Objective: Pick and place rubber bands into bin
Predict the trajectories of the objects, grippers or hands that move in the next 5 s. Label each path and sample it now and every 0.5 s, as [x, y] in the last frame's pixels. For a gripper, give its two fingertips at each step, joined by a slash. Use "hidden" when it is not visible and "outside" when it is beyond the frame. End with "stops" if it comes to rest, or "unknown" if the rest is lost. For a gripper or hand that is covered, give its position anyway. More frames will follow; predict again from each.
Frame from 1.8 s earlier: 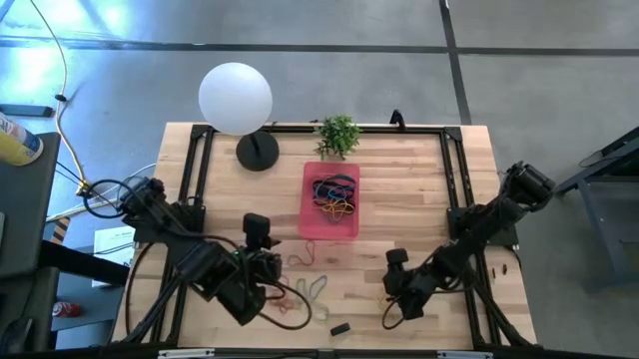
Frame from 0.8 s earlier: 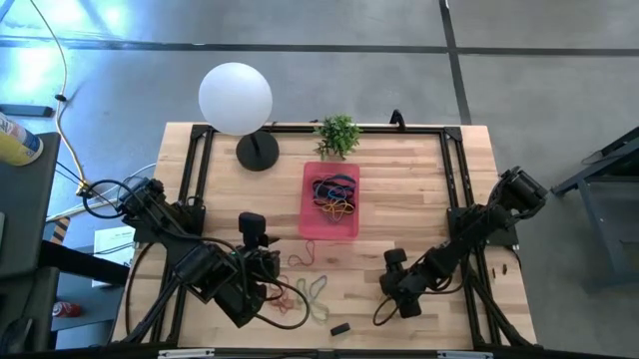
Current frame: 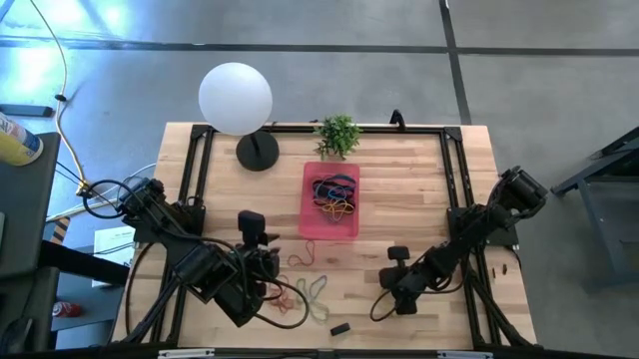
yellow rubber band: [386, 299] [386, 299] [386, 299] [386, 299] [386, 299] [386, 299] [380, 284] [370, 259] [349, 210] [338, 203] [331, 208]
robot's left gripper: [279, 236]/[279, 247] [283, 223]/[284, 233] [288, 226]/[289, 236] [292, 221]/[292, 232] [292, 222]/[291, 232] [293, 226]/[293, 236] [290, 226]/[289, 236] stops
robot's right gripper: [386, 283]/[386, 283] [379, 281]/[379, 281] [378, 281]/[378, 281] [378, 281]/[378, 281] [378, 280]/[378, 280] [377, 280]/[377, 280] [376, 279]/[376, 279] [368, 258]/[368, 258] [349, 198]/[349, 197] [334, 186]/[334, 186] [335, 196]/[335, 196]

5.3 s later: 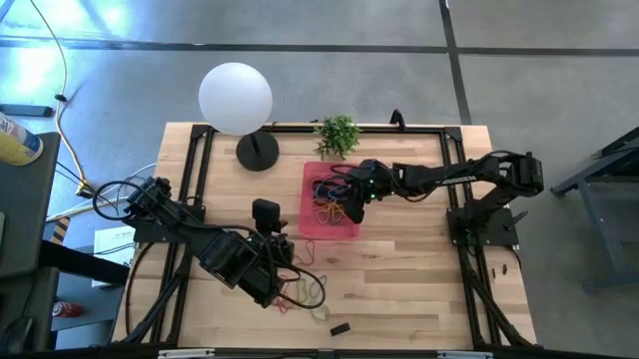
robot's left gripper: [287, 222]/[286, 233] [284, 229]/[283, 240] [297, 256]/[294, 267] [298, 268]/[297, 278] [298, 264]/[297, 274] [302, 265]/[302, 275] [304, 257]/[305, 267] [305, 260]/[305, 269] [309, 261]/[309, 270] [307, 264]/[307, 273] [307, 272]/[308, 273]
robot's right gripper: [337, 201]/[339, 196] [338, 234]/[337, 224] [345, 265]/[343, 256] [364, 269]/[362, 260] [379, 276]/[378, 266] [386, 283]/[384, 274] [393, 273]/[392, 266] stops

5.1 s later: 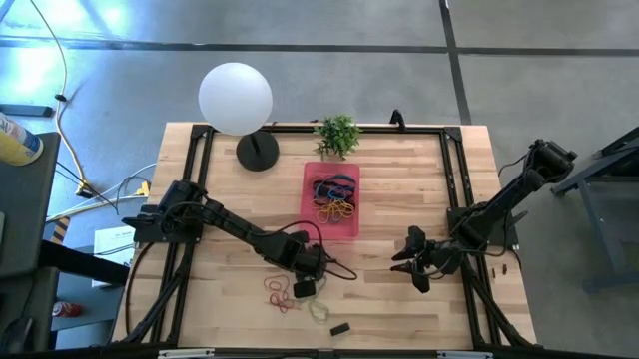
robot's left gripper: [308, 273]/[308, 273] [311, 276]/[311, 276] [313, 274]/[313, 274] [323, 257]/[323, 257] [329, 221]/[329, 221] [322, 220]/[322, 220] [324, 223]/[324, 226] [329, 245]/[326, 254] [294, 281]/[292, 289] [278, 289]/[277, 297] [274, 288]/[274, 297]

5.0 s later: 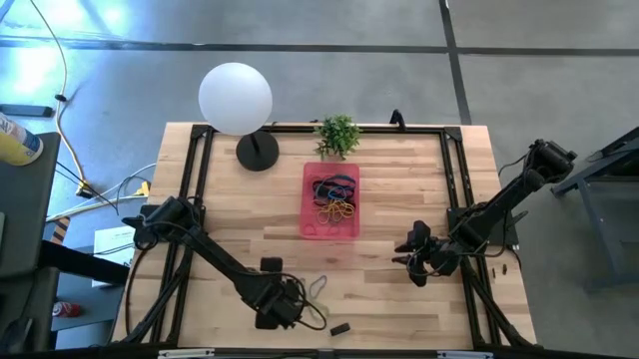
robot's left gripper: [274, 288]/[274, 297] [276, 289]/[275, 297] [283, 284]/[282, 293] [281, 286]/[279, 294] [285, 289]/[283, 297] [285, 293]/[284, 295] [283, 294]/[283, 294] [293, 281]/[293, 281] [314, 248]/[314, 248] [331, 207]/[331, 207] [335, 210]/[335, 210]

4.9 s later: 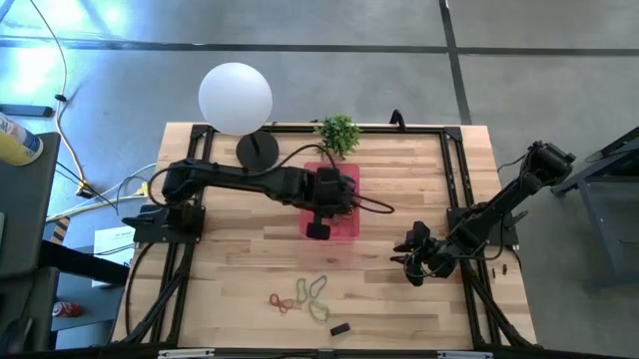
robot's left gripper: [335, 207]/[335, 207] [335, 218]/[335, 218] [333, 216]/[332, 221] [329, 244]/[326, 252] [299, 289]/[296, 297] [284, 302]/[280, 309] [277, 306]/[273, 313] [280, 301]/[277, 308] [276, 306]/[276, 307] [280, 304]/[280, 304] [296, 278]/[296, 278]

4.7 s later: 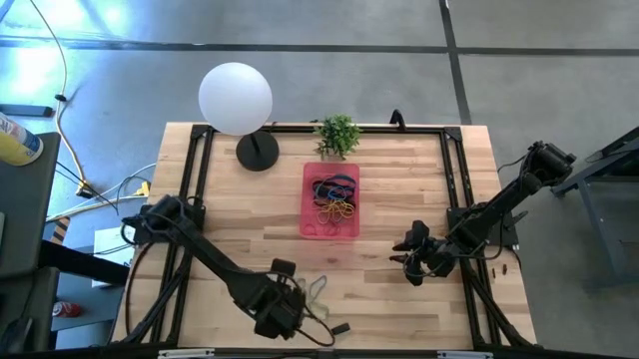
robot's left gripper: [285, 297]/[285, 297] [305, 257]/[305, 257] [327, 210]/[327, 210] [329, 212]/[329, 212] [328, 220]/[327, 223] [323, 243]/[319, 253] [319, 271]/[318, 281] [317, 278]/[317, 287] [315, 282]/[316, 289] [316, 282]/[317, 288] [324, 286]/[324, 293]

